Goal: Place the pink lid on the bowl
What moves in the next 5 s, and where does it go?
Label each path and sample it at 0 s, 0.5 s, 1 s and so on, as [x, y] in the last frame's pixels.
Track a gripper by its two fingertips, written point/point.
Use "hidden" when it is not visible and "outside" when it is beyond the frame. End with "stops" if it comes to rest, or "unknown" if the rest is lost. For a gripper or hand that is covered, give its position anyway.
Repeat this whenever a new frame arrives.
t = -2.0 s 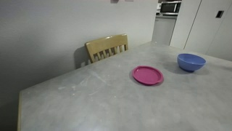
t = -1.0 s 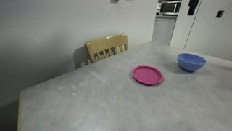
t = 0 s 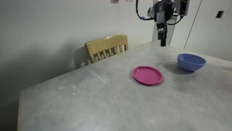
gripper: [163, 46]/[161, 40] [163, 46]/[161, 39] [151, 49]/[139, 42] [146, 51]/[126, 48] [149, 58]/[129, 57] [150, 59]/[133, 61] [148, 68]/[133, 70] [148, 67]/[134, 69] [149, 67]/[135, 68] [148, 68]/[134, 69] [146, 68]/[132, 68]

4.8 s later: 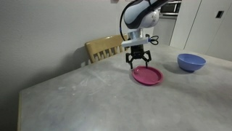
pink lid: [148, 75] [148, 75] [150, 74] [151, 73] [157, 66] [165, 54] [173, 42] [178, 43] [181, 49] [200, 59] [209, 60]
blue bowl: [191, 62] [191, 62] [191, 62] [191, 62] [191, 62] [191, 62] [191, 62] [191, 62] [191, 62] [199, 65] [202, 67]
gripper: [147, 68]/[133, 69] [146, 68]/[132, 69] [144, 70]/[134, 70] [140, 70]/[138, 70] [143, 67]/[141, 67] [152, 54]/[151, 55] [159, 43]/[157, 44] [165, 40]/[164, 41] [169, 46]/[167, 46] [186, 59]/[184, 59] [195, 56]/[193, 57]

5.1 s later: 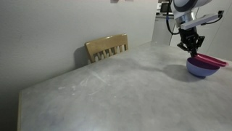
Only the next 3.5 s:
pink lid: [210, 60] [216, 57] [215, 58] [209, 59] [207, 61] stops
gripper: [196, 56]/[194, 57] [199, 53]/[197, 53] [199, 55]/[197, 56] [194, 57]/[192, 58] [193, 60]/[191, 60] [194, 56]/[186, 60] [195, 42]/[180, 49] [198, 29]/[181, 35]

